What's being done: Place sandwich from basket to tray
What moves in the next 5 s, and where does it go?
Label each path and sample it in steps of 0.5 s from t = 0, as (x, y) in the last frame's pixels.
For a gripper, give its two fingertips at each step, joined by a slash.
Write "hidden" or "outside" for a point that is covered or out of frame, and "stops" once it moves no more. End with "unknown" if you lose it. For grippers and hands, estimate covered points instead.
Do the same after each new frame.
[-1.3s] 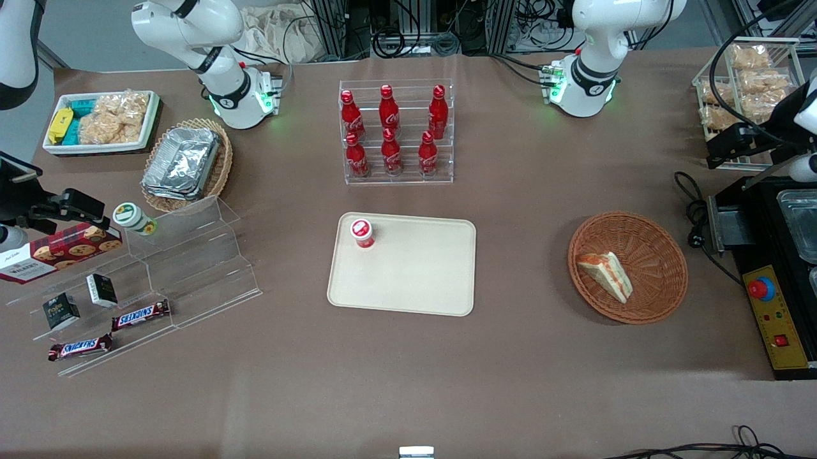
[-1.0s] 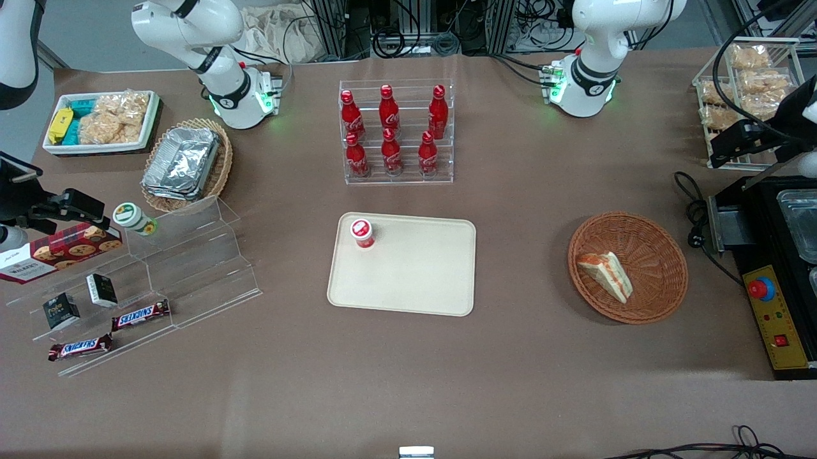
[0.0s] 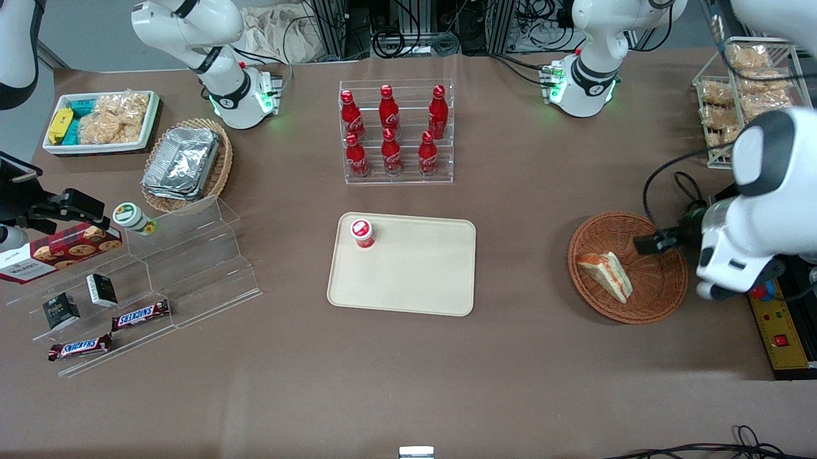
wrapped triangular sandwich: (608, 274) (608, 274) (608, 274) (609, 276) (635, 268) (638, 216) (541, 183) hidden hidden hidden hidden
gripper: (639, 252)/(679, 234) (592, 292)/(622, 270) (593, 283)/(624, 263) (597, 279)/(616, 266) (634, 269)/(642, 265) (636, 199)/(645, 197) (530, 156)/(538, 154) (457, 248)/(463, 245) (442, 268)/(447, 265) (448, 280)/(474, 262) (523, 252)/(562, 227)

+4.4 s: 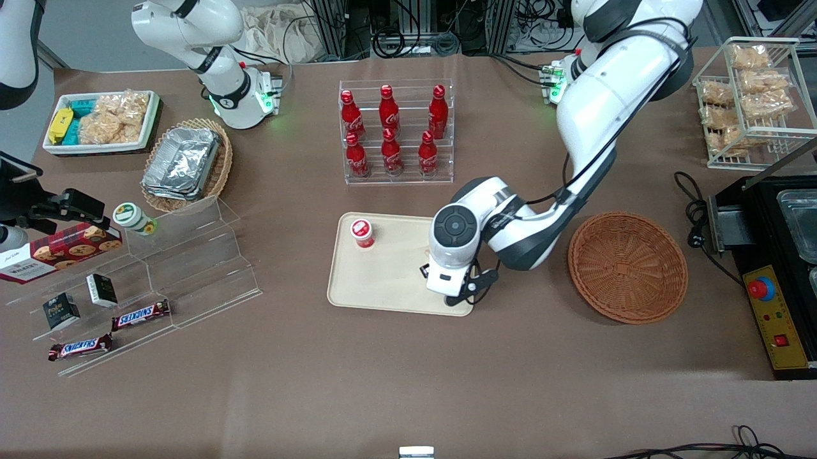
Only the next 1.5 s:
gripper: (440, 278)/(461, 265) (502, 261)/(538, 235) (588, 239)/(631, 220) (655, 232)/(703, 222)

